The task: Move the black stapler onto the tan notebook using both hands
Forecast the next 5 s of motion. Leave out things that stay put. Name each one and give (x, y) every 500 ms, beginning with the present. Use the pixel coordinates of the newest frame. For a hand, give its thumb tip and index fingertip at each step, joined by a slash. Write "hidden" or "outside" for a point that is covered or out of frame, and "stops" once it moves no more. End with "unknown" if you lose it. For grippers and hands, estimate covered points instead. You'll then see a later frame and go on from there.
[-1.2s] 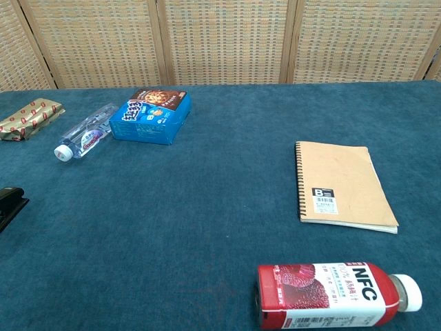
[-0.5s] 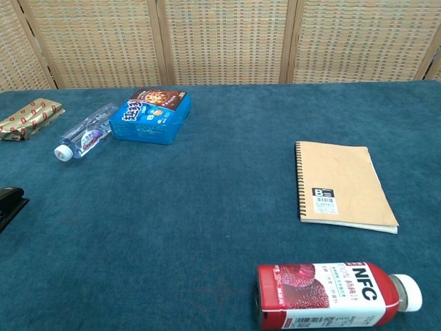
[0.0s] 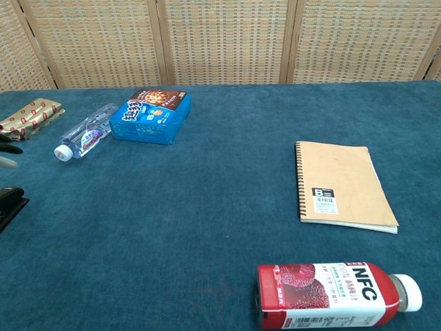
black stapler: (2, 211) (2, 211) (6, 202) (60, 176) (172, 166) (223, 184) (230, 187) stops
left robot hand: (0, 200)/(17, 165) (0, 217)/(31, 206) (0, 204)/(4, 206) (48, 179)/(57, 171) (162, 168)/(177, 161) (215, 180)/(236, 179) (217, 141)/(271, 108) (163, 104)/(221, 33) (90, 94)/(118, 5) outside outside
right robot hand: outside outside outside outside outside outside outside outside outside (378, 140)/(312, 86) (287, 177)/(218, 141)

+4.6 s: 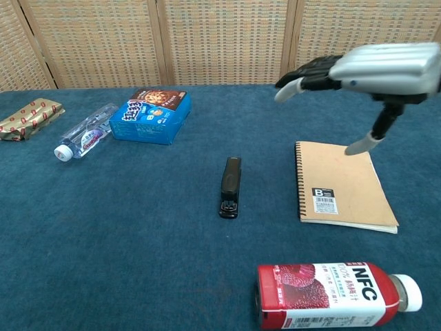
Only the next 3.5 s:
black stapler: (230, 187) (230, 187) (230, 187) (236, 177) (338, 152) (359, 182) (353, 185) (353, 185)
right robot hand: (346, 152)/(276, 100) (273, 183)/(203, 152) (274, 196)/(218, 178) (247, 176)/(227, 168) (349, 150)/(331, 144) (373, 179)/(354, 176) (373, 174)/(302, 155) (430, 132)/(363, 83)

